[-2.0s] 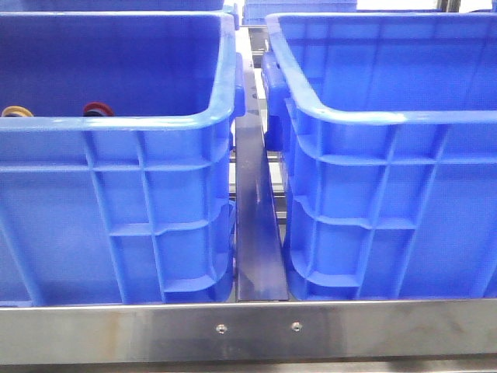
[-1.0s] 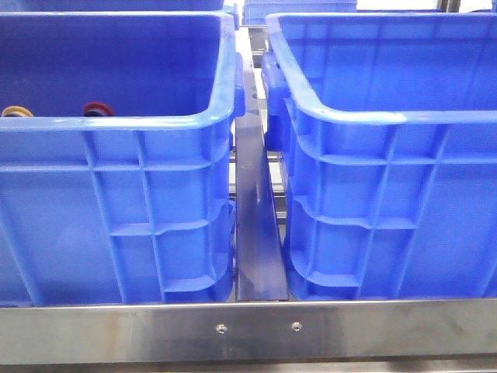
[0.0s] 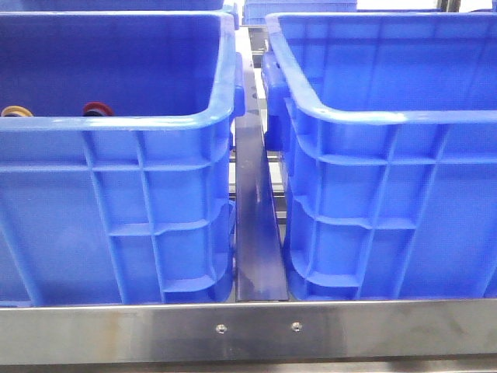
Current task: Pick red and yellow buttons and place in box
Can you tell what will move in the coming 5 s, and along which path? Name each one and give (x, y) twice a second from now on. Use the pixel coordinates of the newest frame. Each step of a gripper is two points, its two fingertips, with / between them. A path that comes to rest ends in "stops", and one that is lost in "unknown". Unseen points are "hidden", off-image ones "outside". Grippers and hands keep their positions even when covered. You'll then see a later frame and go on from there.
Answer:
left gripper: outside outside (23, 94)/(86, 92) (59, 127)/(108, 125) (70, 140)/(95, 138) outside outside outside outside outside outside

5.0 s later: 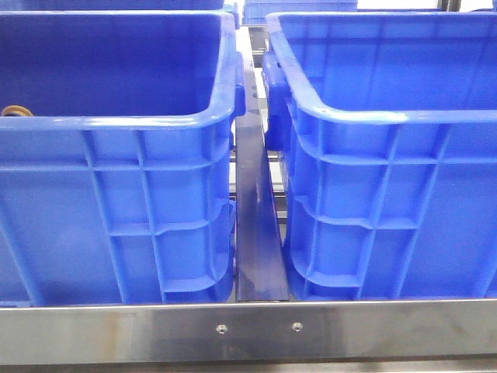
red push button: hidden hidden hidden hidden hidden hidden (425, 8) (459, 53) (428, 90) hidden hidden
right gripper: outside outside outside outside outside outside outside (447, 23)/(478, 32) (404, 79)/(438, 81) (383, 104)/(425, 105) (376, 109)/(430, 111)

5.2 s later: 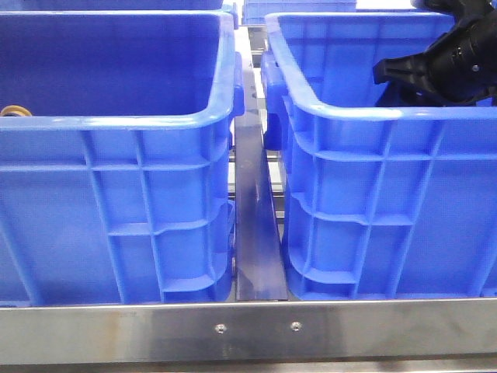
yellow push button: (16, 119) (16, 119) (16, 119) (16, 119) (16, 119) (16, 119) (16, 119) hidden hidden (25, 106) hidden
left gripper: outside outside outside outside outside outside outside (0, 134)/(28, 131) (0, 128)/(28, 124) (0, 124)/(28, 120) outside
right gripper: (374, 111)/(432, 113) (386, 98)/(438, 100) outside outside outside outside outside outside outside outside outside

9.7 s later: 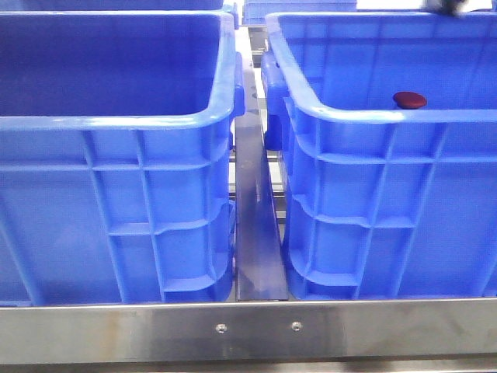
yellow push button: (446, 2) (493, 84) (490, 103) (487, 108) hidden (487, 110) stops
right gripper: outside outside (471, 90)/(495, 93) (466, 101)/(495, 104) (457, 108)/(495, 111) (464, 91)/(495, 94) outside outside outside outside outside

